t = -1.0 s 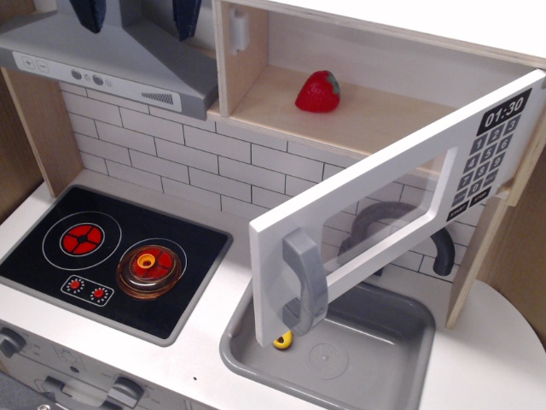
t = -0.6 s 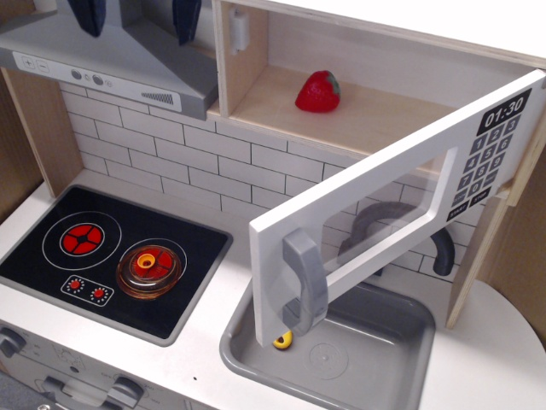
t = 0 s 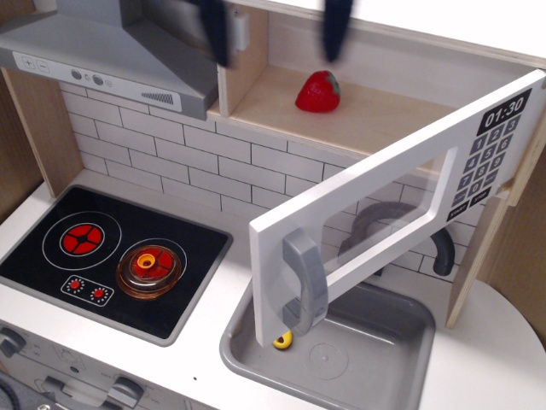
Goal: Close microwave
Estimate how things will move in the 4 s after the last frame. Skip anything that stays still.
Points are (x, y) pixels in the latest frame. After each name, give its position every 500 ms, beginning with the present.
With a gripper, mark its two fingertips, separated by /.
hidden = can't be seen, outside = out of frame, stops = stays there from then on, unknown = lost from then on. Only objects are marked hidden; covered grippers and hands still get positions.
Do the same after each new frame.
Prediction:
white microwave door: (398, 203) (398, 203) (398, 203) (389, 190) (372, 168) (365, 142) (363, 118) (367, 103) (371, 93)
black robot gripper: (224, 67)/(331, 61) (388, 175)/(492, 160) (431, 281)/(529, 268) (369, 271)/(452, 265) (316, 228)/(388, 226) (293, 183)/(363, 191) (279, 136)/(346, 153) (284, 122)/(347, 139) (288, 114)/(349, 131)

